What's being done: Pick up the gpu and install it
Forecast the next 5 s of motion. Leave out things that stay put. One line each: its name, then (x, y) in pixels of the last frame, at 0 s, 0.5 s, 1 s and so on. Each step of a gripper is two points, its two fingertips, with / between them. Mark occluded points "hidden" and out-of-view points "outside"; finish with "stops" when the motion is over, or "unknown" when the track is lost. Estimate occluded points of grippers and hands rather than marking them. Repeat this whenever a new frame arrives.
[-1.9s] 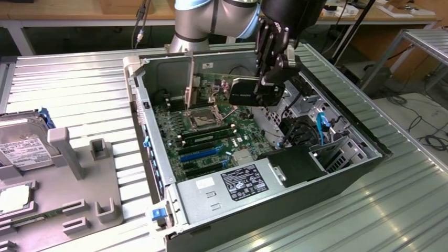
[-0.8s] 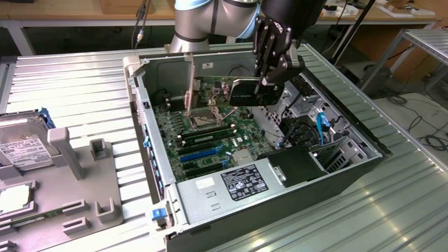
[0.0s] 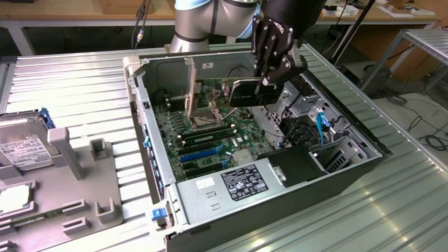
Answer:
gripper: (256, 83)/(260, 90) (256, 83)/(260, 90) (256, 83)/(260, 90) (255, 83)/(260, 90) (255, 83)/(260, 90) (255, 84)/(260, 90) (255, 84)/(260, 91) (254, 85)/(259, 91) (251, 83)/(256, 89) (248, 79)/(253, 86) (245, 76)/(250, 82)

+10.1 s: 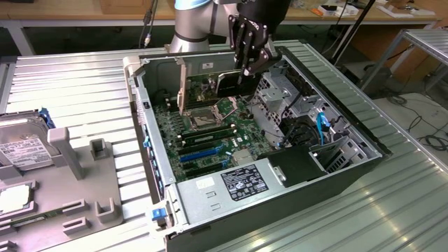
green graphics card with black cooler: (219, 86) (219, 86) (219, 86) (218, 89) (216, 91) (216, 92) (215, 94) (214, 95) stops
gripper: (238, 75)/(242, 81) (238, 75)/(242, 81) (237, 75)/(242, 81) (237, 76)/(241, 82) (235, 79)/(239, 85) (234, 81)/(238, 87) (233, 82)/(237, 88) (232, 83)/(236, 89) stops

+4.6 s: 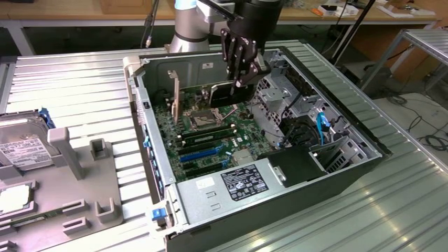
green graphics card with black cooler: (213, 97) (213, 98) (213, 98) (213, 99) (213, 101) (212, 104) (212, 107) stops
gripper: (231, 86)/(235, 91) (230, 86)/(234, 92) (230, 86)/(234, 92) (230, 86)/(234, 92) (230, 90)/(234, 95) (230, 93)/(234, 99) (230, 95)/(234, 100) (230, 97)/(233, 102) stops

